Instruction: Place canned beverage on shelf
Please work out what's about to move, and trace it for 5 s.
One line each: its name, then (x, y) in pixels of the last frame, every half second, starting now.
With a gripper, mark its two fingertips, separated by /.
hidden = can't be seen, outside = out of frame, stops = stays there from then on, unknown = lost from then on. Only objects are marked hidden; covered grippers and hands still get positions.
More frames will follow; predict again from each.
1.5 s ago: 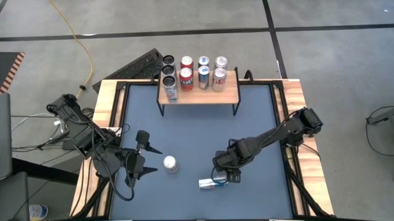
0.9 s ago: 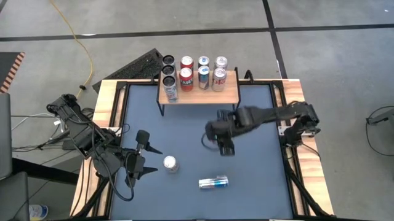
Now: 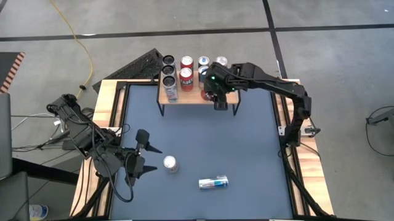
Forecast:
robot's left gripper: (162, 153)/(158, 167) (163, 150)/(159, 164) (165, 148)/(161, 163) (164, 147)/(161, 162) (164, 147)/(160, 162) (164, 147)/(161, 161) (162, 146)/(159, 161) (153, 138)/(151, 154) (153, 136)/(151, 152) stops
robot's right gripper: (211, 97)/(211, 86) (213, 96)/(213, 86) (213, 97)/(212, 86) (213, 96)/(212, 86) (212, 97)/(211, 84) (211, 93)/(211, 78) (222, 96)/(223, 83) (223, 92)/(225, 87) (217, 91)/(217, 91) (217, 88)/(217, 88) (212, 92)/(212, 92)

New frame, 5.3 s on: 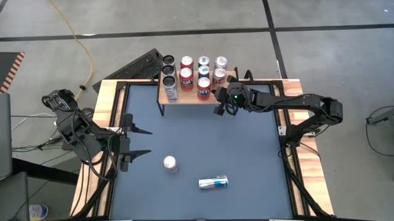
red Fanta can: (204, 89) (203, 89) (199, 90) (197, 91) (196, 91) (195, 92) (193, 92) stops
robot's right gripper: (211, 91)/(211, 91) (213, 86)/(213, 86) (208, 83)/(208, 83) (205, 84)/(205, 84) (202, 82)/(202, 82) (206, 87)/(206, 87) (200, 87)/(200, 87) (202, 88)/(202, 88) (200, 91)/(200, 91) (201, 87)/(201, 87) (200, 91)/(200, 91)

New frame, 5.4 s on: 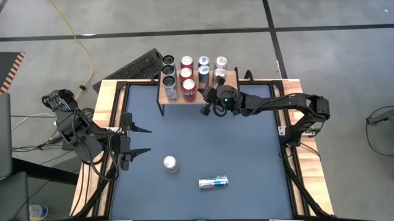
robot's right gripper: (198, 90)/(198, 90) (197, 96)/(197, 96) (197, 91)/(197, 91) (197, 90)/(197, 90) (198, 88)/(198, 88) (197, 87)/(197, 87) (197, 85)/(197, 85) (194, 92)/(194, 89) (186, 92)/(190, 82) (186, 93)/(192, 81) (186, 91)/(192, 79)

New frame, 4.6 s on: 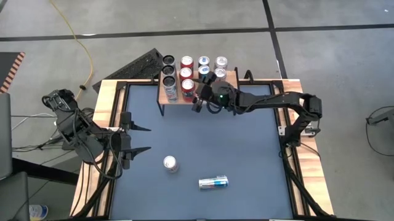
robot's right gripper: (185, 92)/(191, 80) (186, 91)/(193, 80) (187, 91)/(192, 82) (188, 94)/(191, 85) (187, 95)/(190, 85) (188, 97)/(192, 85) (191, 97)/(195, 85) (199, 97)/(203, 87) (195, 96)/(196, 96) (193, 93)/(193, 93) (193, 92)/(193, 92)

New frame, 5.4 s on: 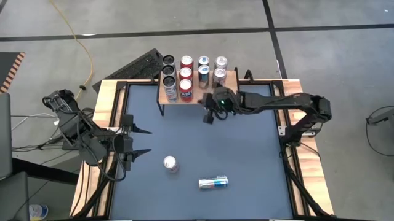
slim silver and blue can: (213, 182) (213, 182) (213, 182) hidden hidden hidden hidden (206, 133) (212, 115) (211, 104) (205, 97)
robot's left gripper: (153, 134)/(152, 149) (157, 141)/(155, 156) (161, 149)/(158, 164) (161, 153)/(158, 169) (160, 158)/(156, 174) (159, 160)/(155, 175) (159, 160)/(155, 175) (158, 161)/(153, 176) stops
robot's right gripper: (198, 101)/(198, 101) (222, 137)/(222, 133) (212, 173)/(209, 158) (206, 181)/(202, 166) (204, 192)/(202, 178) (206, 192)/(205, 179) (201, 184)/(200, 175) (196, 140)/(199, 131) (206, 109)/(213, 102) (203, 99)/(210, 93) (200, 91)/(206, 85)

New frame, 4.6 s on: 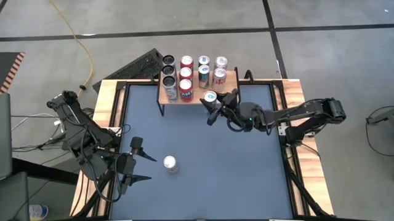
slim silver and blue can: (210, 103) (204, 96) (201, 96) (205, 93) stops
robot's right gripper: (203, 97)/(210, 91) (197, 91)/(204, 85) (195, 88)/(201, 81) (199, 86)/(205, 80) (199, 85)/(205, 80) (199, 86)/(205, 80) (198, 86)/(206, 79) (198, 87)/(205, 80) (195, 86)/(202, 77) (209, 84)/(217, 74) (206, 104)/(206, 103)

